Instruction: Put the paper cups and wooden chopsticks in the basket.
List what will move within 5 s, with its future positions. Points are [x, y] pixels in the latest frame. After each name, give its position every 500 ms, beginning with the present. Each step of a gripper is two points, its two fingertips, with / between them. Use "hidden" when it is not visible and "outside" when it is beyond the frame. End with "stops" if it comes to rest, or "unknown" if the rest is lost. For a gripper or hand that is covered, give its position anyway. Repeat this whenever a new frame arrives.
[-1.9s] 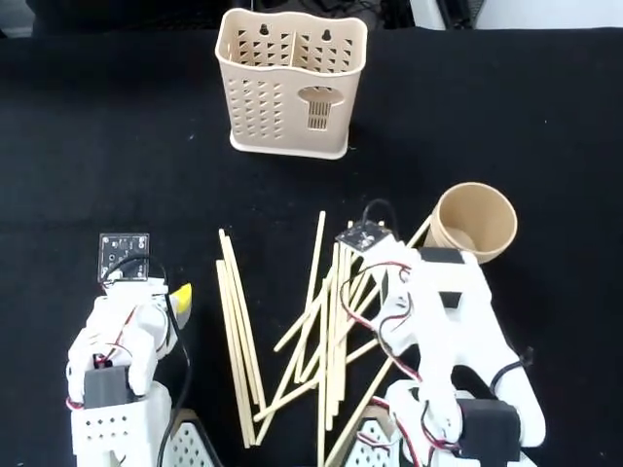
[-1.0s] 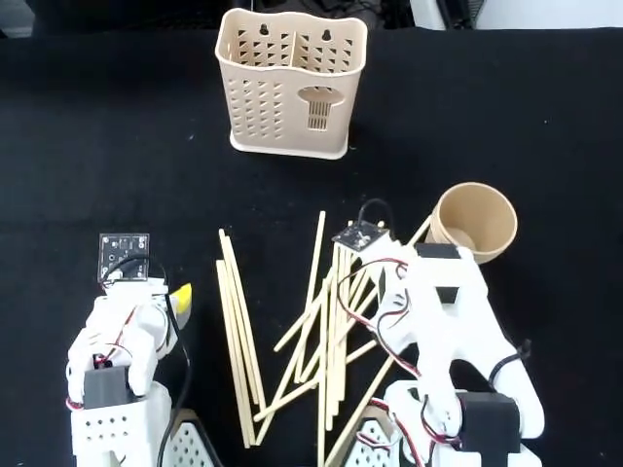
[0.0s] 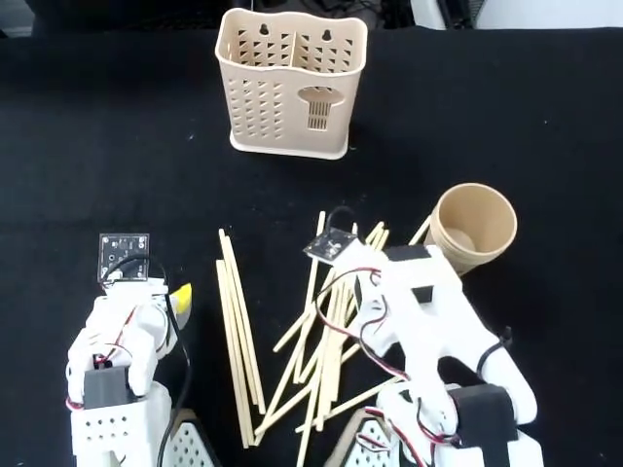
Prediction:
wooden chopstick: [318, 375] [318, 375] [318, 375] [318, 375] [318, 375] [318, 375] [318, 375] [318, 375] [318, 375] [318, 375] [301, 375]
wooden chopstick: [327, 372] [327, 372] [327, 372] [327, 372] [327, 372] [327, 372] [327, 374] [326, 377] [326, 377] [325, 377] [313, 377]
wooden chopstick: [375, 390] [375, 390] [375, 390] [375, 390] [374, 391] [367, 384] [352, 364] [347, 355] [347, 355] [350, 356] [338, 340]
wooden chopstick: [331, 338] [331, 338] [331, 338] [331, 338] [331, 338] [331, 338] [333, 341] [336, 345] [336, 345] [335, 344] [319, 341]
right gripper: [364, 336]/[376, 330] [381, 324]/[393, 318] [401, 324]/[413, 318] [426, 342]/[438, 338] [430, 354]/[442, 351] [400, 351]/[412, 346] [369, 334]/[381, 328] [360, 324]/[371, 318] [364, 328]/[376, 322] [367, 323]/[378, 317] [340, 308]/[352, 302]

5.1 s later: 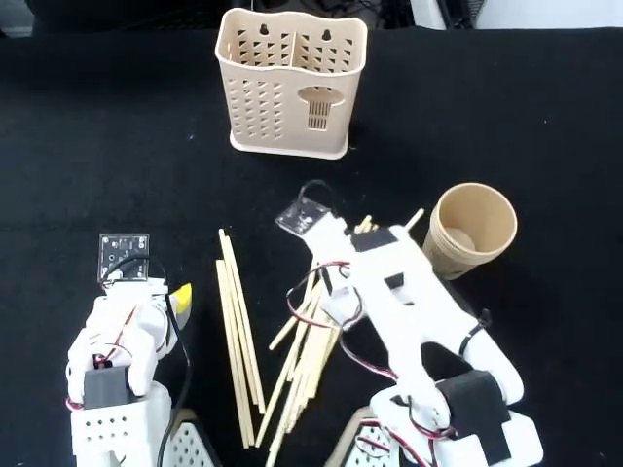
wooden chopstick: [320, 282] [320, 282] [320, 282] [320, 282] [300, 274] [291, 273] [266, 270] stops
wooden chopstick: [308, 296] [308, 296] [308, 296] [308, 296] [296, 294] [289, 293] [282, 293] stops
wooden chopstick: [292, 356] [292, 356] [292, 356] [292, 356] [282, 355] [279, 354] [273, 354] stops
wooden chopstick: [297, 375] [291, 375] [291, 375] [291, 375] [285, 375] [284, 375] stops
wooden chopstick: [335, 336] [337, 336] [338, 336] [338, 336] [331, 364] [334, 367] [335, 368] [343, 356] [354, 338] [348, 335] [342, 332]
wooden chopstick: [366, 279] [366, 279] [366, 279] [366, 279] [340, 287] [334, 293] [328, 295] stops
wooden chopstick: [332, 311] [332, 311] [332, 311] [332, 311] [311, 317] [314, 321] [317, 323] [323, 321] stops
wooden chopstick: [323, 321] [323, 321] [323, 321] [323, 321] [306, 325] stops
wooden chopstick: [314, 341] [314, 341] [314, 341] [314, 341] [297, 335] [293, 335] [284, 335] stops
wooden chopstick: [329, 302] [329, 302] [329, 302] [329, 302] [307, 300] [302, 299] [295, 299] stops
wooden chopstick: [338, 306] [338, 306] [338, 306] [338, 306] [312, 306] [308, 306] [299, 306] stops
right gripper: [334, 305]/[346, 299] [328, 275]/[342, 268] [350, 274]/[372, 265] [349, 275]/[376, 266] [313, 275]/[337, 266] [311, 280]/[331, 270] [309, 281]/[327, 272] [318, 272]/[339, 262] [328, 264]/[353, 253] [316, 273]/[342, 262] [304, 283]/[332, 272]

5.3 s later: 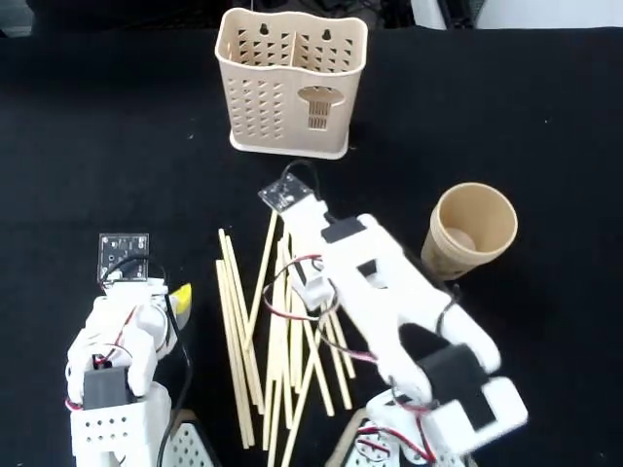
wooden chopstick: [329, 296] [338, 293] [348, 284] [361, 270] [366, 265] stops
wooden chopstick: [327, 320] [328, 302] [333, 276] [325, 243] [300, 218] [295, 188] [323, 155] [326, 180] [300, 239] [293, 267] [268, 303]
wooden chopstick: [308, 327] [321, 308] [334, 281] [329, 250] [305, 226] [301, 199] [327, 166] [330, 191] [305, 249] [300, 280] [332, 254]
right gripper: [297, 289]/[325, 277] [308, 282]/[325, 274] [321, 266]/[331, 259] [318, 240]/[328, 233] [291, 216]/[302, 209] [279, 181]/[293, 174] [304, 138]/[319, 132] [310, 163]/[324, 158] [287, 234]/[300, 229] [269, 256]/[295, 243] [291, 217]/[321, 203]

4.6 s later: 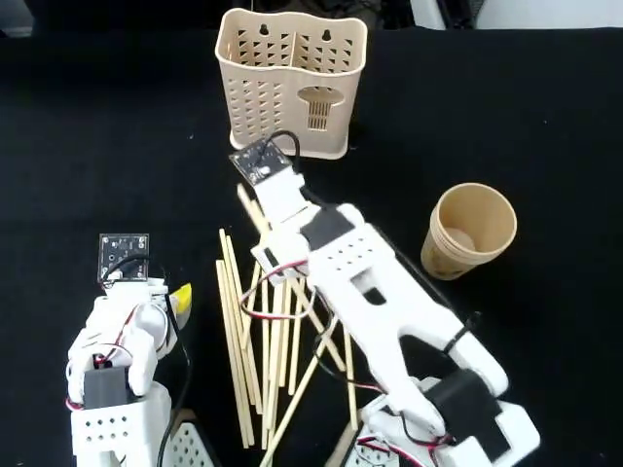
beige plastic basket: [290, 86] [290, 86] [290, 86] [290, 86] [290, 86] [290, 86] [290, 86] [289, 87] [275, 96] [283, 101] [293, 101]
stack of paper cups: [469, 231] [469, 231] [469, 231] [469, 231] [466, 232] [469, 227] [469, 219] [475, 199] [482, 152] [439, 121] [375, 77]
wooden chopstick: [291, 272] [262, 310] [295, 303] [334, 297] stops
wooden chopstick: [299, 286] [341, 246] stops
left gripper: [187, 287]/[136, 292] [188, 286]/[136, 291] [169, 254]/[119, 263] [163, 231]/[107, 232] [174, 195]/[113, 191] [189, 100]/[127, 99] [228, 46]/[169, 50] [243, 53]/[198, 56] [218, 80]/[202, 78] [223, 91]/[208, 90] [234, 94]/[220, 92]
right gripper: [266, 261]/[294, 246] [297, 206]/[328, 193] [462, 206]/[501, 204] [479, 209]/[520, 216] [482, 217]/[514, 227] [490, 213]/[512, 223] [492, 205]/[509, 212] [502, 188]/[518, 193] [515, 148]/[532, 150] [474, 111]/[493, 111] [411, 70]/[431, 71]

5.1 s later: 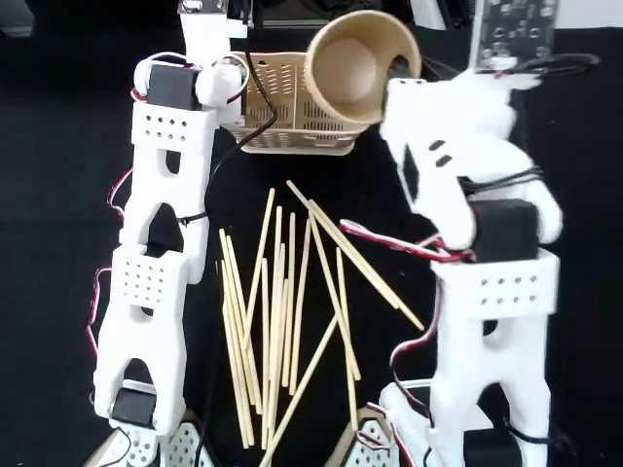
beige plastic basket: [295, 101] [296, 101] [297, 103] [299, 104] [301, 108] [296, 117] [291, 114] [281, 105] [279, 96] stops
stack of paper cups: [362, 68] [350, 81] [342, 94] [340, 96] [341, 102] [334, 111] [327, 104] [315, 88] [312, 71] [311, 64] [311, 64]
left gripper: [237, 94]/[222, 92] [237, 94]/[223, 92] [239, 95]/[225, 93] [240, 99]/[225, 97] [241, 104]/[226, 102] [235, 112]/[220, 110] [229, 106]/[215, 104] [227, 90]/[204, 90] [245, 73]/[201, 76] [234, 34]/[177, 49] [109, 66]/[83, 74]
right gripper: [398, 61]/[419, 63] [383, 70]/[402, 71] [368, 91]/[386, 90] [387, 95]/[412, 95] [414, 105]/[446, 107] [429, 112]/[465, 115] [429, 112]/[465, 115] [428, 115]/[463, 118] [425, 121]/[458, 123] [425, 122]/[456, 124] [422, 101]/[444, 102]

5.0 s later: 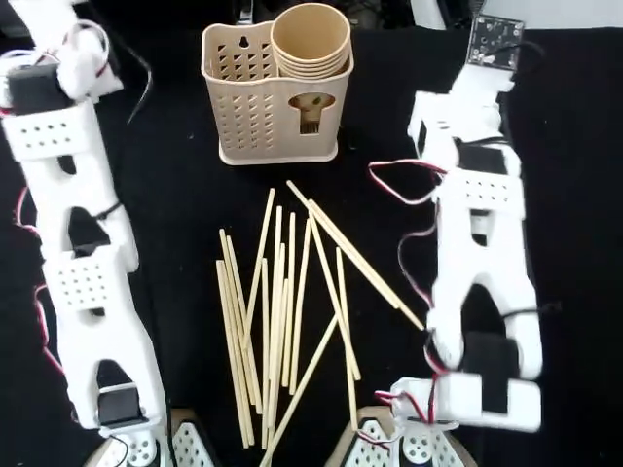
left gripper: [109, 66]/[83, 74] [148, 89]/[127, 95] [187, 113]/[171, 117] [210, 125]/[197, 128] [208, 121]/[195, 124] [206, 118]/[194, 121] [208, 122]/[196, 125] [215, 132]/[202, 135] [208, 119]/[196, 122] [201, 93]/[189, 97] [175, 142]/[162, 146]
right gripper: [422, 101]/[444, 102] [395, 103]/[414, 103] [367, 106]/[383, 103] [349, 104]/[364, 101] [356, 100]/[370, 98] [397, 106]/[411, 104] [420, 111]/[435, 111] [421, 121]/[436, 120] [434, 156]/[449, 155] [425, 185]/[443, 182] [395, 212]/[417, 205]

